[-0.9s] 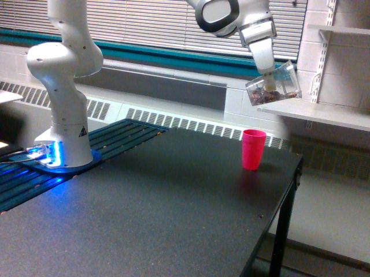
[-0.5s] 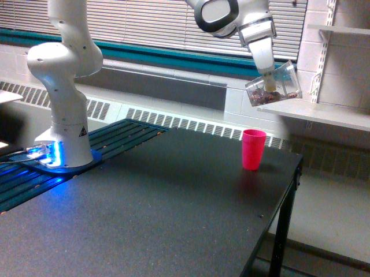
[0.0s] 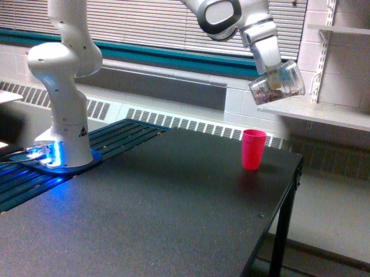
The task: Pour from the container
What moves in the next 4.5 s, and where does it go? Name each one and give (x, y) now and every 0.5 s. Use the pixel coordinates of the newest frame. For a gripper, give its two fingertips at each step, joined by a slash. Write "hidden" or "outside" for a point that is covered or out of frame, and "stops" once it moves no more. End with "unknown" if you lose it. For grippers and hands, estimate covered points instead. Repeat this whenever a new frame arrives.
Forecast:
clear plastic container: (277, 84) (264, 94) (251, 105) (244, 111) (242, 115) stops
gripper: (275, 89)/(275, 89) (263, 100)/(262, 100) (250, 108)/(248, 108) (243, 113)/(241, 113) (240, 117)/(239, 117) stops

